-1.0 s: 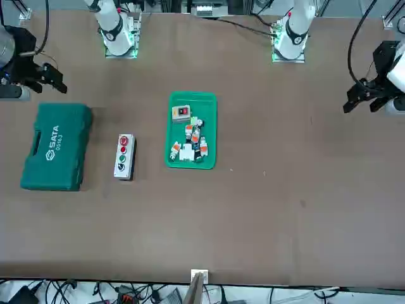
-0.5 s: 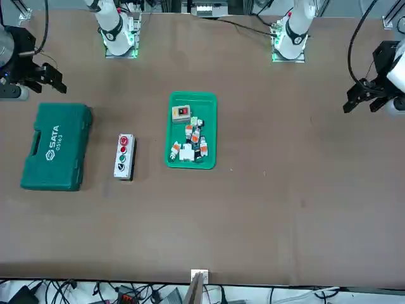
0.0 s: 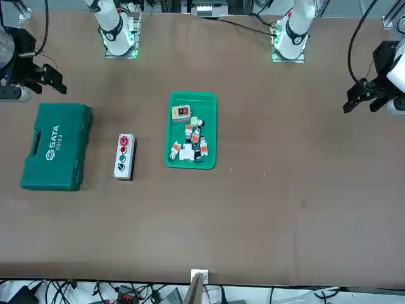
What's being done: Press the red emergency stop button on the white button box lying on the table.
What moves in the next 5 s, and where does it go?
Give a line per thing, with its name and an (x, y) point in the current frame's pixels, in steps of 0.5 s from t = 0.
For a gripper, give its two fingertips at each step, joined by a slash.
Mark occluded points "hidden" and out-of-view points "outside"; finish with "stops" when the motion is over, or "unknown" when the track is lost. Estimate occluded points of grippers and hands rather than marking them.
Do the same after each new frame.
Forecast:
left gripper: (65, 93)/(66, 89) (65, 94)/(66, 90) (64, 95)/(66, 91) (64, 96)/(66, 92) (82, 111)/(84, 107) (102, 127)/(103, 123) (116, 139)/(118, 135) (125, 146)/(127, 142) (125, 144)/(126, 140) stops

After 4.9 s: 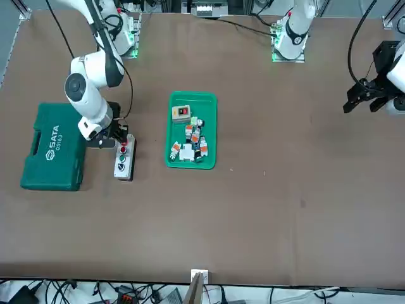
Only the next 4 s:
left gripper: (124, 142)/(126, 139) (124, 142)/(126, 139) (125, 142)/(126, 139) (125, 143)/(127, 139) (120, 139)/(122, 136) (103, 126)/(104, 122) (80, 111)/(81, 107) (64, 98)/(65, 93) (56, 91)/(57, 87)

